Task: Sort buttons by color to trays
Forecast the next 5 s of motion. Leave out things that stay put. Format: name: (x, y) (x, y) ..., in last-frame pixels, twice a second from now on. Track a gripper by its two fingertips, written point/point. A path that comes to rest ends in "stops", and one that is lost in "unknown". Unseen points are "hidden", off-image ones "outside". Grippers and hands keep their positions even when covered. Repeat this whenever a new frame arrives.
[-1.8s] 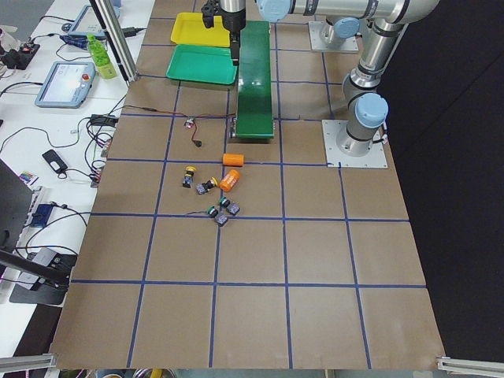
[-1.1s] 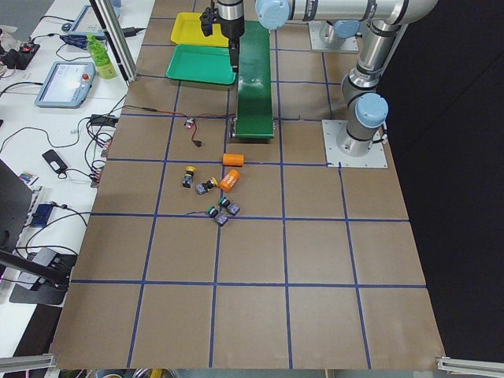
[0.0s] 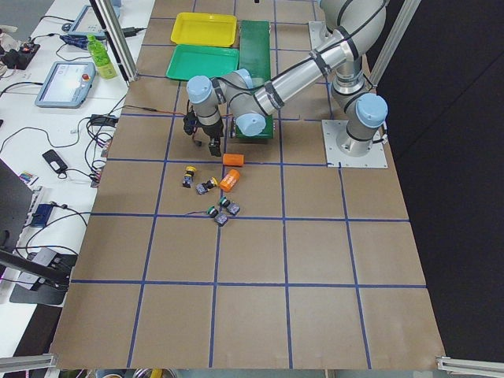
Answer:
plain orange cylinder: (233, 160) (233, 160) (236, 153) (239, 145) (243, 136) (249, 122) (255, 110) (255, 107) (255, 104) (255, 101) (254, 98)
robot's left gripper: (220, 157)/(223, 139) (227, 167)/(231, 150) (230, 167)/(233, 154) (228, 159)/(232, 150) (236, 133)/(244, 127) (246, 109)/(256, 106) (249, 110)/(261, 109) (241, 112)/(260, 108) (228, 150)/(245, 139) (221, 174)/(234, 158) (218, 179)/(235, 166)

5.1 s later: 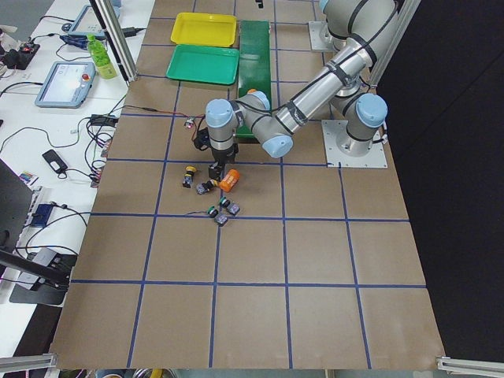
plain orange cylinder: (254, 98) (254, 95) (254, 92) (254, 89) (254, 86) (254, 83) (254, 81) hidden hidden hidden hidden
orange cylinder with white print: (229, 180) (229, 181) (229, 181) (229, 180) (228, 180) (229, 180) (231, 181) (232, 168) (233, 151) (237, 134) (249, 115)
robot's left gripper: (219, 179)/(236, 167) (224, 182)/(245, 175) (223, 184)/(245, 181) (220, 181)/(242, 179) (219, 173)/(241, 174) (221, 173)/(243, 175) (222, 175)/(242, 177) (225, 177)/(238, 178) (227, 165)/(238, 165) (230, 126)/(242, 125) (244, 109)/(255, 108)

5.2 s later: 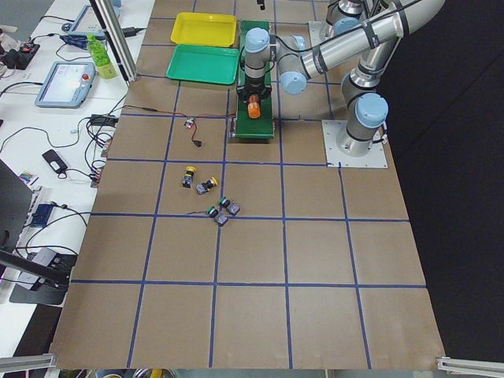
plain orange cylinder: hidden hidden hidden (254, 61) (254, 59) (254, 57) (254, 54) (254, 52) (254, 50) (254, 48) (254, 45)
orange cylinder with white print: (254, 107) (254, 105) (254, 103) (254, 100) (254, 97) (254, 94) (254, 91) (254, 88) (254, 87) hidden hidden
yellow push button: (206, 186) (206, 186) (206, 186) (206, 186) (206, 186) (206, 186) (207, 184) (208, 182) (216, 171) (234, 148) (253, 119)
robot's left gripper: (247, 106)/(258, 106) (242, 103)/(261, 101) (223, 125)/(244, 120) (202, 161)/(223, 152) (195, 182)/(214, 170) (197, 188)/(215, 176) (199, 191)/(217, 178) (201, 190)/(216, 180) (210, 175)/(223, 163) (236, 143)/(244, 129) (254, 125)/(256, 112)

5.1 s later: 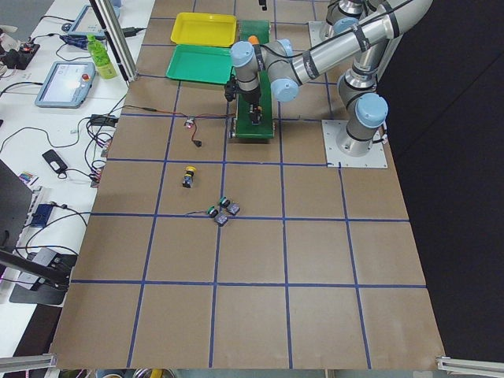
plain orange cylinder: (254, 44) (254, 42) (254, 40) (254, 39) (254, 37) (254, 35) (254, 33) (254, 31) (254, 29) (254, 27) (254, 25)
orange cylinder with white print: hidden hidden (254, 75) (254, 73) (254, 71) (254, 68) (254, 66) (254, 64) hidden hidden hidden
yellow push button: (256, 115) (254, 113) (252, 112) (252, 109) (252, 107) (252, 104) (252, 101) (252, 98) hidden hidden hidden
yellow push button: (188, 176) (188, 176) (188, 176) (188, 176) (188, 176) (188, 176) (188, 176) (189, 176) (203, 163) (223, 143) (244, 123)
robot's left gripper: (256, 124)/(257, 110) (253, 120)/(253, 107) (245, 119)/(246, 103) (213, 136)/(216, 120) (185, 168)/(190, 150) (183, 181)/(189, 163) (184, 185)/(191, 167) (187, 186)/(192, 168) (196, 174)/(199, 159) (226, 135)/(227, 120) (251, 122)/(251, 109)
robot's right gripper: (265, 12)/outside (265, 12)/outside (264, 12)/outside (264, 12)/outside (264, 12)/outside (261, 11)/outside (257, 10)/outside (252, 9)/outside stops

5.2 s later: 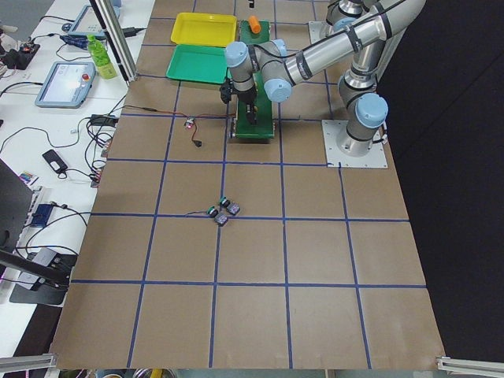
plain orange cylinder: (254, 24) (254, 22) (254, 20) (254, 18) (251, 16) (247, 14) (245, 13) (245, 13) (245, 13) hidden hidden
orange cylinder with white print: hidden hidden hidden (254, 48) (254, 46) (254, 44) (254, 42) (254, 40) (254, 37) (254, 35) (254, 32)
yellow push button: hidden hidden (252, 84) (252, 81) (252, 78) (252, 76) (252, 73) (252, 71) (252, 68) hidden hidden
yellow push button: (252, 115) (252, 115) (251, 114) hidden hidden hidden (251, 101) (251, 98) (251, 96) hidden hidden
green push button: (229, 206) (229, 206) (229, 206) (229, 206) (229, 206) (229, 206) (229, 206) (230, 206) (232, 201) (240, 164) (248, 126)
robot's left gripper: (254, 123)/(253, 110) (247, 122)/(246, 106) (233, 128)/(232, 111) (221, 171)/(223, 151) (218, 199)/(225, 179) (222, 206)/(231, 186) (224, 210)/(234, 191) (227, 212)/(235, 197) (231, 204)/(236, 195) (239, 163)/(241, 154) (248, 122)/(247, 115)
robot's right gripper: (252, 10)/outside (252, 10)/outside (253, 10)/outside (253, 10)/outside (253, 10)/outside (252, 9)/outside (251, 7)/outside (251, 5)/outside (254, 5)/outside (253, 15)/(270, 11) (245, 31)/(262, 28)

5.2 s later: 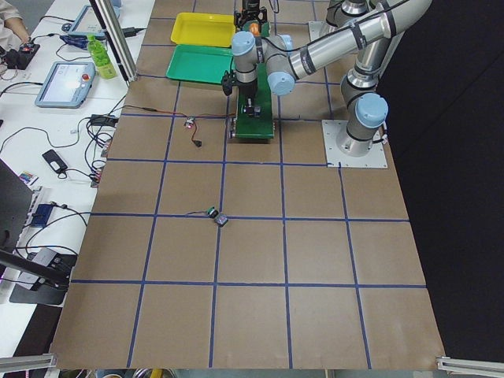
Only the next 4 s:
orange cylinder with white print: (254, 31) hidden hidden hidden hidden (254, 21) (254, 20) (254, 18) (255, 15)
yellow push button: hidden hidden hidden hidden hidden (234, 31) (216, 21) (212, 31) (212, 31)
green push button: (252, 110) (253, 109) (254, 107) (255, 105) (255, 102) (255, 99) (255, 97) (255, 94) hidden
green push button: (217, 216) (217, 216) (217, 216) (217, 216) (217, 216) (217, 216) (217, 216) (218, 209) (225, 173)
robot's left gripper: (253, 117)/(252, 110) (256, 116)/(254, 107) (243, 121)/(239, 106) (224, 158)/(222, 139) (210, 193)/(215, 172) (208, 216)/(219, 197) (210, 224)/(224, 206) (214, 220)/(220, 212) (222, 187)/(226, 179)
robot's right gripper: (242, 39)/(259, 37) (241, 51)/(258, 47) (243, 56)/(259, 52) (247, 60)/(261, 56) (248, 57)/(256, 55) (226, 33)/(233, 31) (211, 22)/(218, 20) (206, 21)/(218, 18) (215, 14)/(229, 9)

